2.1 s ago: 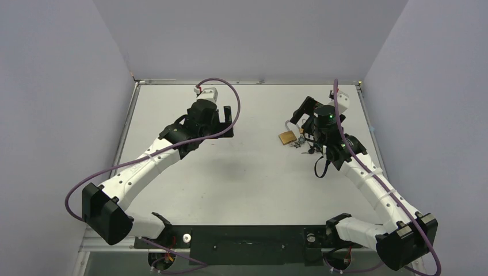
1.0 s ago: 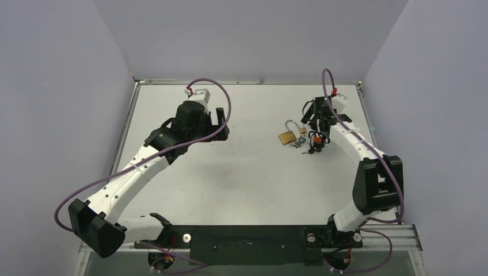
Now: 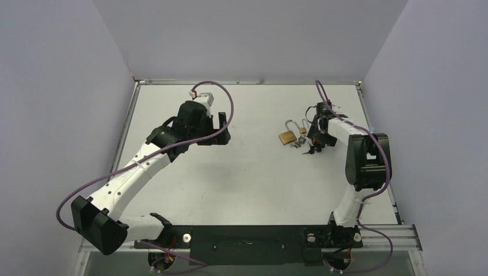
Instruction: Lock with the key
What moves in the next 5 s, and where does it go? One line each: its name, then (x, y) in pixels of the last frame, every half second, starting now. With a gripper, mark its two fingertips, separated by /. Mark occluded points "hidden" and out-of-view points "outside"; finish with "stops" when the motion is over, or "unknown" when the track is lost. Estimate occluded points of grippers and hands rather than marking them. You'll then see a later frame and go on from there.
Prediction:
orange padlock: (317, 140) hidden hidden (264, 124) (259, 123) (257, 125) (256, 127) (254, 124) (248, 115) (243, 109) (248, 112)
bunch of black-headed keys: (311, 151) (310, 151) hidden (272, 146) (273, 147) (269, 147) (265, 148) (263, 145) (257, 134) (256, 132) (262, 136)
robot's left gripper: (208, 136)/(229, 136) (208, 136)/(230, 136) (218, 131)/(238, 132) (235, 104)/(250, 113) (245, 114)/(251, 123) (246, 119)/(248, 125) (247, 120)/(249, 125) (251, 122)/(251, 122) (247, 109)/(247, 109) (236, 101)/(236, 101) (242, 107)/(242, 107)
robot's right gripper: (314, 140)/(325, 145) (314, 142)/(321, 144) (304, 129)/(313, 132) (276, 125)/(283, 125) (258, 132)/(262, 128) (255, 134)/(259, 131) (256, 135)/(260, 131) (256, 136)/(261, 132) (259, 121)/(270, 112) (237, 118)/(245, 110) (240, 124)/(244, 120)

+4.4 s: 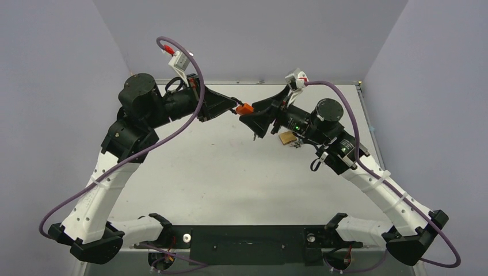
orange padlock: (242, 108) (247, 111) (252, 114) (257, 117) (258, 117) (256, 118) (255, 118) (254, 118) (253, 115) (251, 111) (245, 105)
bunch of black-headed keys: (255, 131) (261, 135) (266, 139) (272, 142) (272, 144) (269, 145) (268, 145) (266, 144) (265, 142) (263, 138) (258, 132)
robot's left gripper: (236, 101)/(236, 101) (240, 106)/(240, 106) (248, 107)/(248, 107) (252, 106)/(252, 106) (252, 103)/(252, 104) (250, 105)/(250, 105) (250, 107)/(250, 107) (252, 108)/(252, 108) (254, 108)/(254, 108) (252, 103)/(252, 103) (247, 100)/(247, 100)
robot's right gripper: (241, 117)/(250, 107) (239, 122)/(242, 119) (247, 128)/(251, 123) (257, 130)/(260, 125) (260, 128)/(262, 125) (259, 128)/(259, 126) (258, 129)/(258, 128) (255, 129)/(256, 127) (255, 127)/(255, 125) (249, 121)/(250, 120) (244, 117)/(246, 115)

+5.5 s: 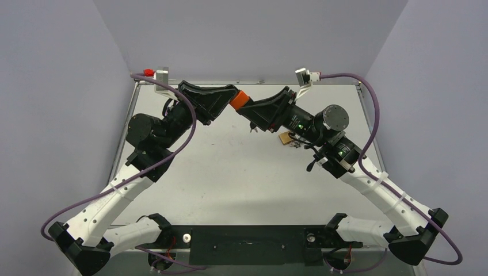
orange padlock: (239, 99) (236, 90) (237, 83) (254, 88) (271, 93) (269, 94) (265, 92) (262, 94) stops
bunch of black-headed keys: (254, 126) (251, 114) (252, 104) (271, 98) (290, 92) (286, 94) (282, 92) (278, 94) (278, 94) (279, 97) (281, 97)
robot's left gripper: (242, 94)/(242, 94) (239, 89)/(239, 89) (236, 81)/(236, 81) (252, 87)/(252, 87) (260, 124)/(263, 125) (244, 116)/(250, 121) (245, 109)/(251, 114) (242, 99)/(248, 104) (247, 100)/(249, 102) stops
robot's right gripper: (239, 108)/(240, 107) (236, 101)/(237, 99) (234, 87)/(235, 86) (256, 91)/(256, 90) (281, 90)/(279, 89) (284, 89)/(282, 88) (273, 88)/(272, 89) (269, 90)/(268, 91) (268, 91)/(267, 92) (268, 95)/(267, 95) (268, 96)/(268, 95)

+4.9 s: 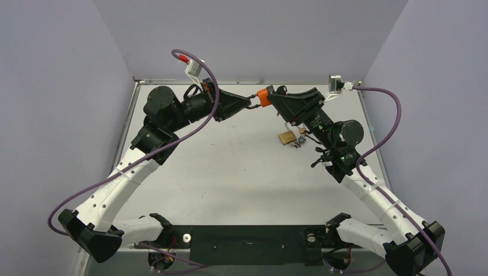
orange padlock: (261, 98) (258, 94) (255, 90) (256, 86) (259, 84) (266, 89) (245, 93) (242, 112) (243, 120) (240, 120) (230, 111)
bunch of black-headed keys: (281, 98) (278, 94) (274, 89) (276, 86) (279, 85) (283, 92) (257, 101) (257, 121) (259, 131) (262, 136) (269, 134)
robot's left gripper: (251, 101)/(251, 101) (250, 97)/(250, 97) (249, 93)/(249, 93) (252, 86)/(252, 86) (255, 84)/(255, 84) (259, 83)/(259, 83) (236, 88)/(236, 88) (235, 106)/(235, 106) (236, 114)/(236, 114) (237, 115)/(237, 115) (224, 103)/(224, 103)
robot's right gripper: (268, 96)/(268, 95) (264, 93)/(264, 92) (259, 89)/(259, 89) (259, 85)/(260, 85) (256, 86)/(257, 85) (239, 107)/(241, 105) (261, 128)/(267, 124) (274, 119)/(272, 111) (259, 129)/(259, 122) (257, 129)/(257, 129) (270, 129)/(270, 129)

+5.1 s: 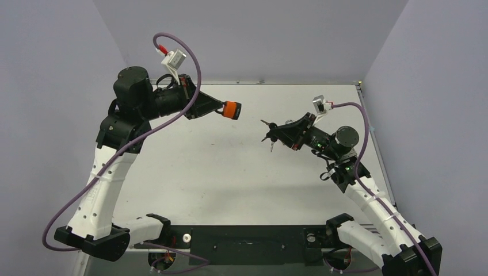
orange padlock: (229, 110) (223, 148) (217, 158) (212, 153) (211, 158) stops
bunch of black-headed keys: (270, 134) (259, 146) (237, 162) (228, 160) (223, 158) (223, 160) stops
robot's left gripper: (222, 103)/(222, 103) (219, 142)/(219, 142) (213, 154)/(213, 154) (206, 145)/(206, 145) (208, 155)/(208, 155) (207, 153)/(212, 152) (203, 137)/(214, 135) (207, 133)/(219, 131) (210, 133)/(222, 132) (211, 132)/(223, 131) (213, 128)/(225, 128)
robot's right gripper: (271, 130)/(271, 130) (259, 144)/(259, 144) (238, 161)/(238, 161) (227, 160)/(227, 160) (223, 158)/(223, 158) (220, 156)/(223, 156) (235, 146)/(247, 149) (295, 125)/(307, 132) (298, 133)/(309, 135) (299, 130)/(306, 131) (300, 132)/(304, 133)

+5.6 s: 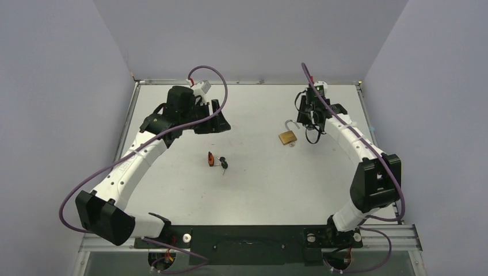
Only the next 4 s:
small long-shackle brass padlock: hidden (272, 117) (248, 140) (246, 143) (246, 143) (246, 143) (248, 139) (252, 125) (254, 108)
key with grey figurine keychain: (310, 128) (282, 136) (255, 168) (259, 171) (263, 168) (252, 163) (250, 156) (262, 143) (264, 123)
robot's left gripper: (217, 128)/(229, 127) (230, 115)/(239, 117) (241, 123)/(245, 126) (241, 127)/(243, 131) (242, 128)/(243, 131) (243, 133)/(244, 135) (247, 134)/(247, 134) (249, 117)/(249, 117) (245, 96)/(245, 96)
robot's right gripper: (300, 120)/(305, 121) (271, 126)/(275, 125) (250, 149)/(252, 146) (247, 151)/(249, 149) (247, 150)/(249, 148) (248, 151)/(251, 148) (249, 151)/(253, 146) (265, 123)/(273, 114) (261, 111)/(265, 101)

